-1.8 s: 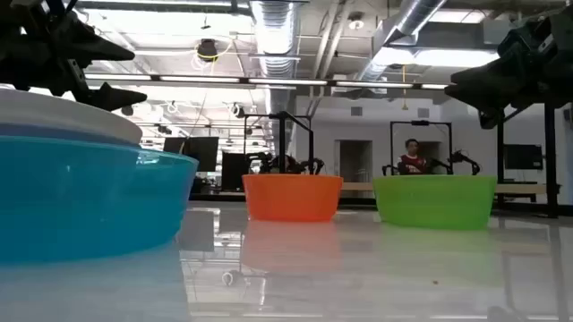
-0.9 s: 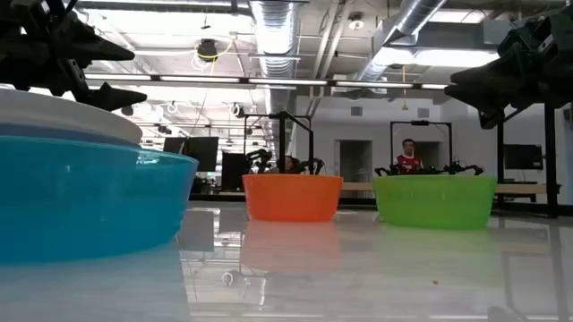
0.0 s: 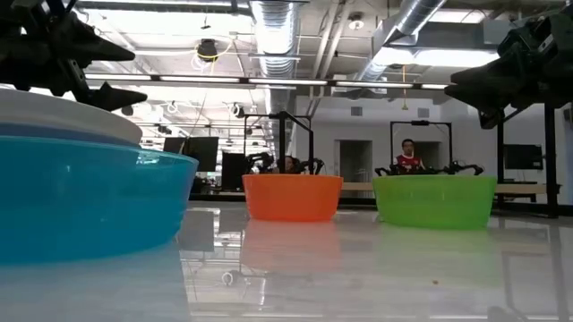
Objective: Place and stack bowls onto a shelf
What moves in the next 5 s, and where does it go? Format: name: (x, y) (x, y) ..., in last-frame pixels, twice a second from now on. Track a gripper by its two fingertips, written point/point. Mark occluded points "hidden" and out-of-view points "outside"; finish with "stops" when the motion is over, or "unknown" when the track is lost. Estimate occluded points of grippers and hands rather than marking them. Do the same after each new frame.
robot's left gripper: (145, 95)/(133, 59) (149, 93)/(143, 53) (148, 102)/(152, 67) (145, 3)/outside outside outside outside outside outside (122, 32)/(117, 8) (95, 108)/(85, 87)
robot's right gripper: (449, 85)/(443, 99) (449, 86)/(442, 99) (448, 81)/(444, 101) outside/(457, 12) outside (433, 36)/(438, 51) (435, 103)/(436, 109) outside/(337, 8) outside outside outside

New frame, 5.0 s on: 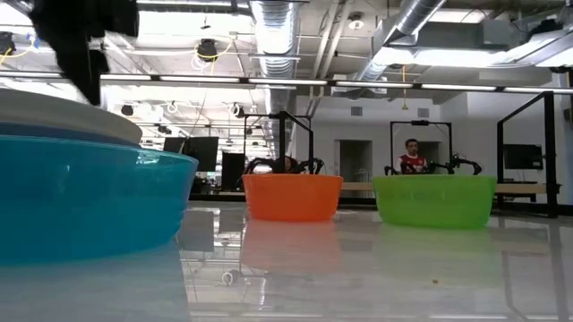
white bowl: (47, 140) (47, 140) (47, 140) (57, 130) (105, 100) (169, 68) (211, 50) (247, 31) (264, 12) (278, 11) (282, 2)
slate blue bowl: (49, 170) (49, 170) (49, 170) (57, 172) (86, 170) (109, 164) hidden hidden hidden hidden hidden
robot's left gripper: (95, 108)/(85, 87) (71, 150)/(65, 137) (68, 153)/(63, 145) (72, 151)/(71, 150) (98, 121)/(98, 121) (165, 55)/(165, 55) (186, 57)/(186, 57) (216, 18)/(217, 18) (237, 3)/(237, 3) outside outside
robot's right gripper: outside outside outside outside outside outside outside outside outside/(313, 4) (310, 8)/(312, 9) (307, 14)/(309, 15)

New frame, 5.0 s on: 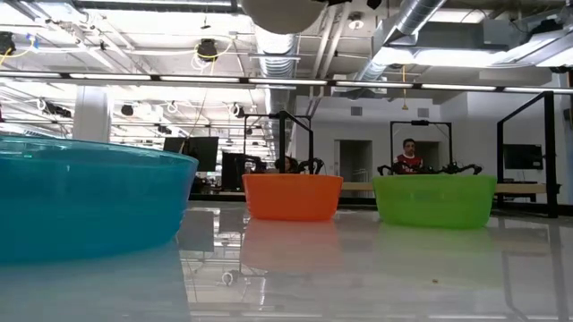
white bowl: (282, 2) (302, 48) (325, 90) (339, 130) (339, 158) (337, 158) (334, 159) stops
robot's right gripper: (307, 14)/(309, 15) (324, 60)/(326, 61) (360, 108)/(361, 109) (361, 146)/(362, 147) (353, 169)/(355, 170) (361, 163)/(363, 163) (356, 161)/(357, 162) (356, 161)/(357, 161) (356, 161)/(358, 162) (353, 172)/(357, 173) (351, 172)/(360, 174)

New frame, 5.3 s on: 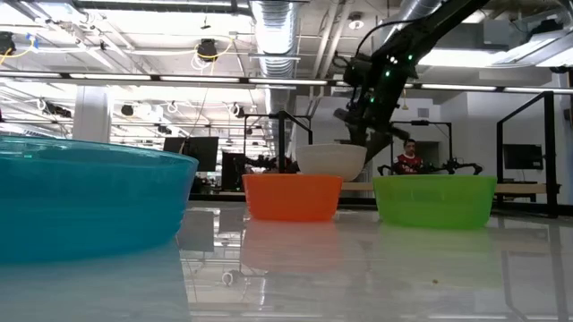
slate blue bowl: hidden hidden hidden hidden hidden hidden (190, 74) (237, 24) (261, 21) (284, 17) (303, 27)
robot's left gripper: outside (177, 34)/(187, 22) (139, 124)/(139, 120) (132, 151)/(130, 149) (120, 183)/(117, 183) (120, 164)/(120, 164) (174, 66)/(174, 66) (215, 20)/(215, 20) (252, 11)/(252, 11) (262, 10)/(262, 10) (272, 5)/(284, 2)
robot's right gripper: (351, 157)/(365, 161) (363, 99)/(376, 106) (367, 65)/(379, 75) (365, 67)/(377, 77) (363, 65)/(374, 75) (360, 61)/(371, 72) (341, 39)/(353, 53) (314, 1)/(326, 13) (305, 3)/(319, 14) (314, 15)/(323, 21) (321, 23)/(322, 24)

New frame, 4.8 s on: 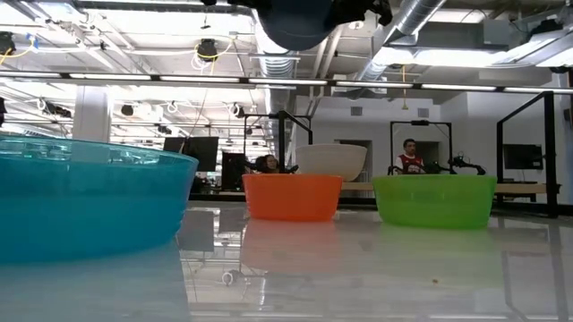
slate blue bowl: (296, 15) (313, 45) (329, 85) (334, 122) (334, 133) (333, 157) stops
robot's left gripper: (269, 8)/(273, 7) outside outside outside outside outside (240, 13)/outside (90, 27)/outside outside outside outside
robot's right gripper: (321, 22)/(323, 23) (326, 45)/(328, 46) (356, 114)/(358, 115) (349, 147)/(350, 148) (357, 144)/(358, 145) (356, 145)/(363, 148) (347, 102)/(360, 112) (360, 63)/(370, 73) (357, 67)/(367, 77) stops

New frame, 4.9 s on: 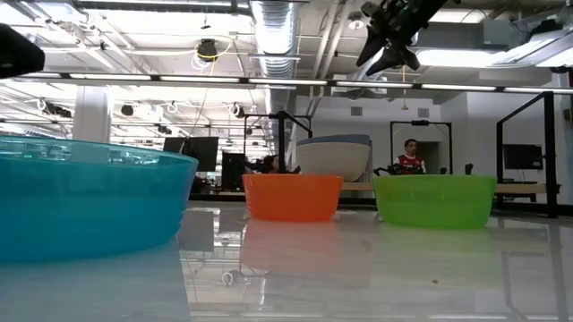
dark teal bowl: hidden hidden hidden hidden (91, 71) (198, 57) (249, 44) (262, 41) (270, 41) (272, 42) (276, 43)
translucent turquoise bowl: (76, 198) (76, 198) (76, 198) (82, 198) (87, 199) stops
pink bowl: hidden hidden hidden hidden (39, 164) (63, 170) stops
robot's left gripper: outside outside outside (0, 97)/outside (108, 91)/(108, 91) (187, 52)/(187, 52) (232, 28)/(232, 28) (241, 23)/(241, 24) (243, 21)/(243, 21) (244, 21)/(244, 21) (248, 19)/(248, 19)
robot's right gripper: (357, 67)/(367, 77) (357, 67)/(367, 77) (357, 67)/(367, 77) (357, 67)/(368, 78) (357, 67)/(368, 78) (338, 47)/(348, 59) (318, 20)/(329, 29) outside/(323, 9) (297, 9)/(309, 19) (298, 23)/(311, 32) (302, 29)/(313, 36)

